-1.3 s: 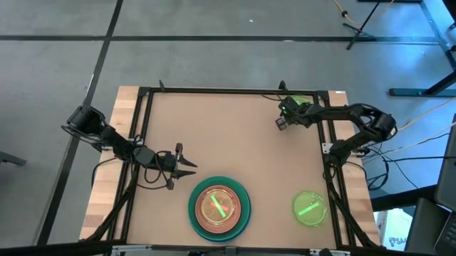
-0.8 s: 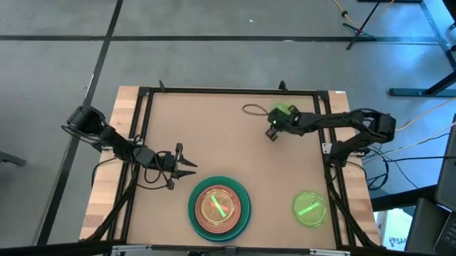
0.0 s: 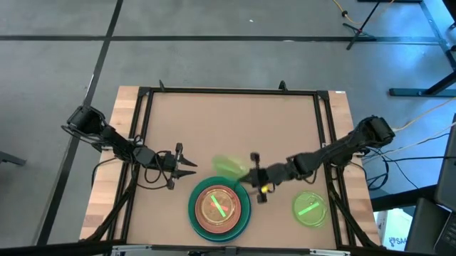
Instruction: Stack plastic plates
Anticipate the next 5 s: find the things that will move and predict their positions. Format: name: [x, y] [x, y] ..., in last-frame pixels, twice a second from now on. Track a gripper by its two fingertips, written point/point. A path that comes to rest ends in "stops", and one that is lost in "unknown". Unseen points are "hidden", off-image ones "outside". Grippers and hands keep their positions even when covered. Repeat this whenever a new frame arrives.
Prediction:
translucent green plate: [230, 167] [220, 196] [218, 205] stops
translucent green plate: [309, 208] [309, 208] [309, 208] [309, 208] [307, 206] [301, 201] [295, 196] [269, 198] [228, 205] [220, 202] [220, 201]
robot's left gripper: [197, 167]/[196, 172] [199, 166]/[198, 171] [199, 166]/[198, 171] [199, 167]/[198, 173] [199, 167]/[198, 173] [199, 166]/[198, 171] [199, 166]/[198, 171] [201, 170]/[199, 176] [207, 184]/[205, 189] [204, 181]/[203, 187] [195, 156]/[195, 158]
robot's right gripper: [237, 180]/[237, 180] [234, 209]/[234, 209] [229, 217]/[228, 212] [241, 219]/[240, 209] [282, 224]/[287, 216] [291, 221]/[298, 215] [295, 212]/[295, 211] [268, 211]/[268, 211] [236, 224]/[236, 224] [224, 219]/[224, 215] [235, 195]/[234, 186]

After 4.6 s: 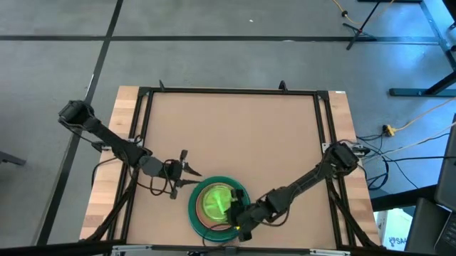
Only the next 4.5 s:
robot's left gripper: [203, 178]/[201, 184] [194, 151]/[194, 152] [189, 140]/[189, 140] [188, 141]/[188, 141] [186, 133]/[186, 133] stops
robot's right gripper: [225, 219]/[225, 212] [238, 187]/[237, 178] [264, 150]/[264, 149] [282, 142]/[282, 141] [286, 143]/[286, 142] stops

